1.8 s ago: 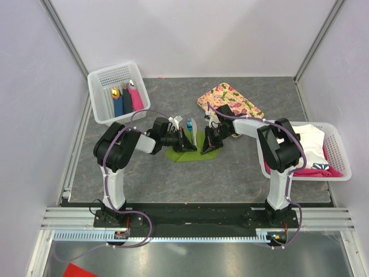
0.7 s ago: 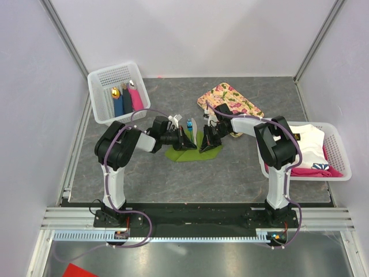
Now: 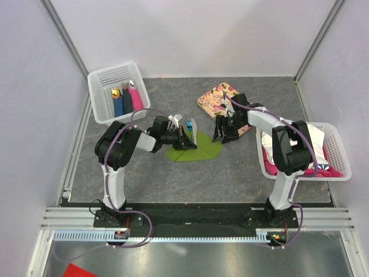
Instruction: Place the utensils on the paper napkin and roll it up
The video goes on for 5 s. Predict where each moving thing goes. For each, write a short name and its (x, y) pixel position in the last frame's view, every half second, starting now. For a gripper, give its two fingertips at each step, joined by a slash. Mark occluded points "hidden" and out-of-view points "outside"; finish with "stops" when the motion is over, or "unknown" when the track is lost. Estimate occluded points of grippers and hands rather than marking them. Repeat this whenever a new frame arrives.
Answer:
green paper napkin: (194, 148) (193, 148) (192, 148) (191, 147) (189, 147) (187, 147) stops
robot's left gripper: (196, 147)/(196, 147) (196, 147)/(196, 147) (196, 147)/(196, 147) (196, 147)/(196, 147) (196, 147)/(196, 147) (196, 147)/(196, 147) (196, 145)/(196, 145) (191, 145)/(191, 145) (189, 153)/(189, 153) stops
robot's right gripper: (213, 141)/(222, 142) (212, 145)/(223, 147) (206, 146)/(212, 149) (211, 146)/(213, 147) (208, 144)/(208, 144) (198, 144)/(198, 144) (199, 147)/(199, 147) (199, 147)/(199, 147) (198, 148)/(198, 148) (195, 147)/(195, 147) (189, 146)/(189, 146)

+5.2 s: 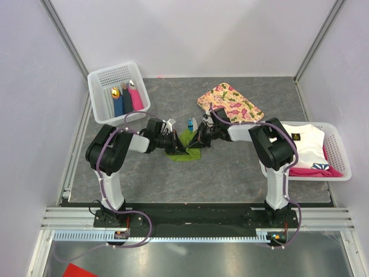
robot's left gripper: (189, 153)/(189, 153) (189, 153)/(189, 153) (184, 152)/(184, 152) (181, 157)/(181, 157) (181, 157)/(181, 157) (175, 148)/(176, 147) (182, 146)/(184, 144) (185, 148)/(186, 147) stops
robot's right gripper: (187, 147)/(187, 147) (186, 146)/(186, 146) (187, 148)/(187, 148) (186, 148)/(186, 148) (182, 143)/(187, 149) (179, 139)/(187, 148) (178, 138)/(186, 148) (178, 138)/(186, 148) (178, 138)/(186, 148) (179, 140)/(186, 149) (187, 145)/(188, 146)

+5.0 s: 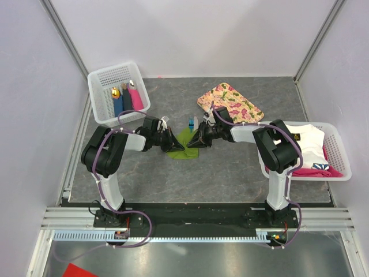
robot's left gripper: (184, 148)/(184, 148) (183, 148)/(183, 148) (177, 136)/(180, 134) (188, 141)/(191, 140) (182, 147)/(184, 146) (182, 148)/(182, 148) (182, 149)/(182, 149) (181, 149)/(182, 149) (189, 149)/(190, 148) (186, 154)/(186, 154) (186, 156)/(186, 156)
robot's right gripper: (187, 146)/(188, 146) (190, 153)/(190, 153) (189, 153)/(189, 153) (189, 153)/(189, 153) (190, 154)/(190, 154) (186, 145)/(186, 145) (188, 139)/(188, 139) (188, 142)/(188, 142) stops

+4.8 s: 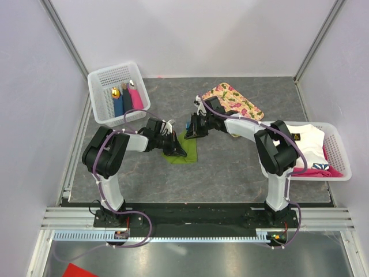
robot's right gripper: (185, 138)/(186, 138) (187, 147)/(187, 147) (186, 147)/(186, 147) (185, 147)/(186, 147) (187, 145)/(188, 145) (186, 150)/(186, 150) (185, 150)/(185, 150) (184, 147)/(185, 147) (184, 142)/(184, 142) (185, 134)/(185, 134) (189, 124)/(190, 124)

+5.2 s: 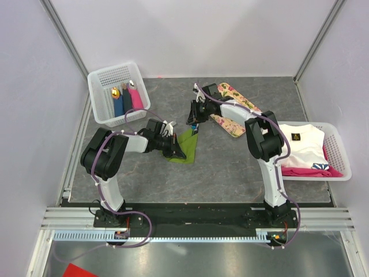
robot's left gripper: (186, 158)/(186, 158) (186, 158)/(186, 158) (181, 158)/(183, 157) (155, 152)/(164, 148) (161, 153)/(169, 149) (169, 152)/(178, 149) (174, 145)/(180, 143) (167, 153)/(172, 151) (171, 148)/(171, 148) (184, 149)/(184, 149) (176, 153)/(180, 149)
robot's right gripper: (187, 124)/(189, 124) (187, 142)/(188, 142) (187, 144)/(187, 144) (186, 144)/(186, 144) (185, 145)/(185, 145) stops

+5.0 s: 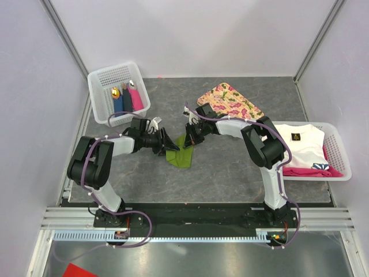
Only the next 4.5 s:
robot's left gripper: (175, 153)/(179, 149) (174, 154)/(175, 153) (175, 157)/(175, 157) (186, 156)/(186, 156) (187, 159)/(187, 159) (187, 160)/(187, 160) (187, 160)/(187, 160) (187, 160)/(187, 160) (187, 160)/(187, 160) (192, 158)/(192, 158)
robot's right gripper: (184, 148)/(184, 148) (184, 148)/(184, 148) (184, 148)/(184, 148) (184, 148)/(184, 148) (184, 148)/(184, 148) (186, 146)/(186, 146) (192, 138)/(192, 138) (191, 141)/(191, 141) (192, 144)/(192, 144) (191, 144)/(191, 144)

